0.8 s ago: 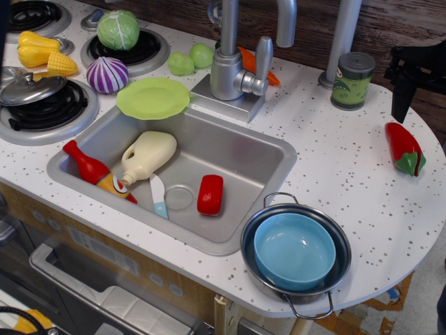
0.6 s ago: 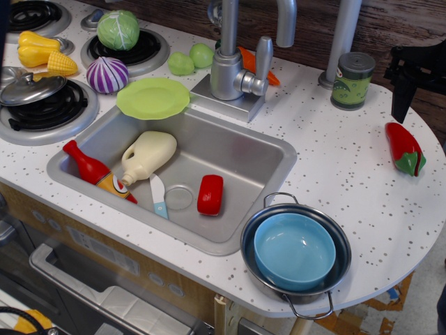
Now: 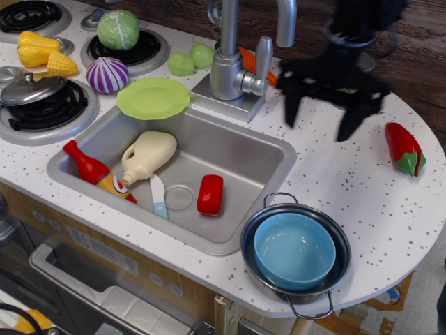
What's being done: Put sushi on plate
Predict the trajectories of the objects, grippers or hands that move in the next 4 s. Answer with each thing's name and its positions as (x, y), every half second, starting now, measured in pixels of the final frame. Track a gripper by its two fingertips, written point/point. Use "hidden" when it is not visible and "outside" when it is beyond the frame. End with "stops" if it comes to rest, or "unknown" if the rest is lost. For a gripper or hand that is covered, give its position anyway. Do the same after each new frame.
red sushi piece: (210, 195) (210, 195) (210, 195) (210, 195) (205, 191) (180, 159) (155, 128) (147, 116) (140, 103)
black robot gripper: (291, 127)/(341, 141) (229, 151)/(276, 158) (204, 181)/(249, 186) (184, 199)/(227, 203) (182, 206)/(223, 208) (159, 175)/(197, 178) (137, 144)/(170, 148) (128, 126)/(162, 133) (120, 109)/(154, 117)

